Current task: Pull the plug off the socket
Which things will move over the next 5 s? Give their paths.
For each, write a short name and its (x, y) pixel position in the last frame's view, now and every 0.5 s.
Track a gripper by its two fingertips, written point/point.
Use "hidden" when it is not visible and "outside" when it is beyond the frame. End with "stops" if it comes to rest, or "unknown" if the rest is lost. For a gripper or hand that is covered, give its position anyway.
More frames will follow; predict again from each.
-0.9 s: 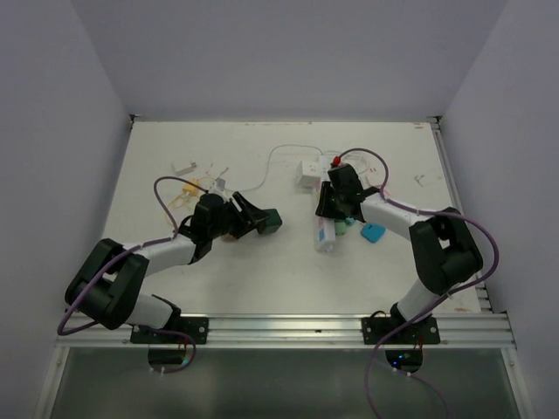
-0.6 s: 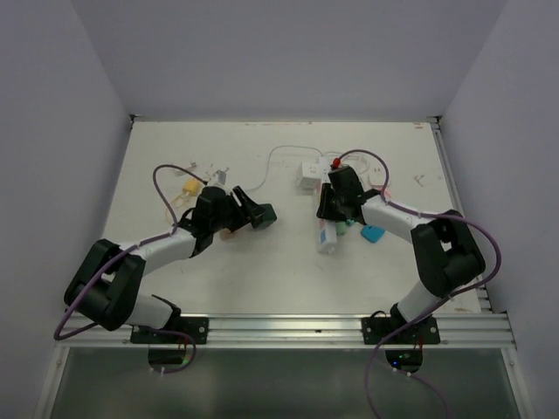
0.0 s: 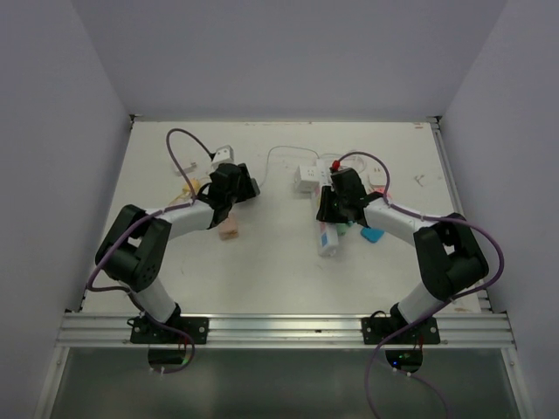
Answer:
white cube adapter: (306, 179) (302, 181) (299, 187) (295, 196) (287, 204) (286, 205) (284, 206) (282, 210) (281, 210) stops
white power strip with coloured sockets: (325, 208) (323, 210) (322, 216) (320, 223) (315, 231) (313, 232) (312, 233) (309, 238) stops
robot's left gripper: (236, 189)/(253, 184) (237, 199)/(255, 195) (236, 207)/(263, 202) (267, 198)/(290, 191) (277, 205)/(298, 196) (278, 208)/(294, 198) (279, 209)/(291, 200) (278, 212)/(290, 203) (280, 213)/(292, 205) (278, 213)/(290, 204) (274, 216)/(286, 207)
robot's right gripper: (318, 218)/(327, 218) (317, 220)/(325, 220) (317, 226)/(326, 225) (315, 234)/(323, 233) (311, 240)/(319, 239) (308, 242)/(316, 241) (304, 244)/(315, 242) (296, 236)/(313, 234) (296, 226)/(306, 226) stops

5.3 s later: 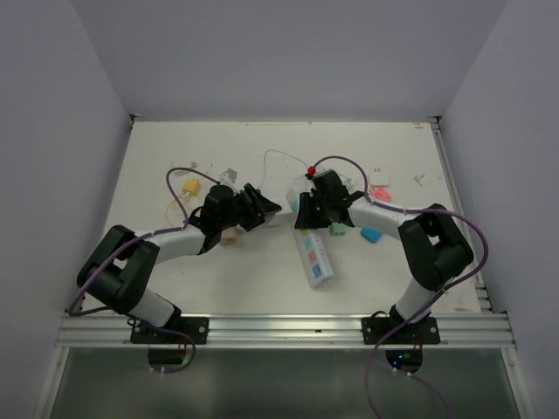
white cube adapter: (275, 212) (265, 216) (264, 216) hidden hidden (259, 226) stops
white power strip with coloured sockets: (309, 240) (323, 226) (324, 224) (324, 223) (311, 222) (297, 221) stops
robot's left gripper: (269, 216)/(280, 207) (259, 217)/(271, 209) (253, 216)/(271, 216) (257, 219)/(276, 222) (246, 225)/(271, 228) (241, 224)/(270, 226) (240, 205)/(270, 205) (207, 185)/(239, 180) (159, 157)/(198, 149) (79, 162)/(122, 145) (57, 189)/(99, 168)
robot's right gripper: (298, 227)/(307, 227) (315, 215)/(324, 216) (316, 215)/(324, 215) (314, 214)/(323, 215) (304, 212)/(312, 213) (287, 208)/(294, 210) (281, 208)/(295, 212) (304, 204)/(330, 207) (367, 153)/(405, 158) (456, 177)/(499, 188) (439, 189)/(483, 197)

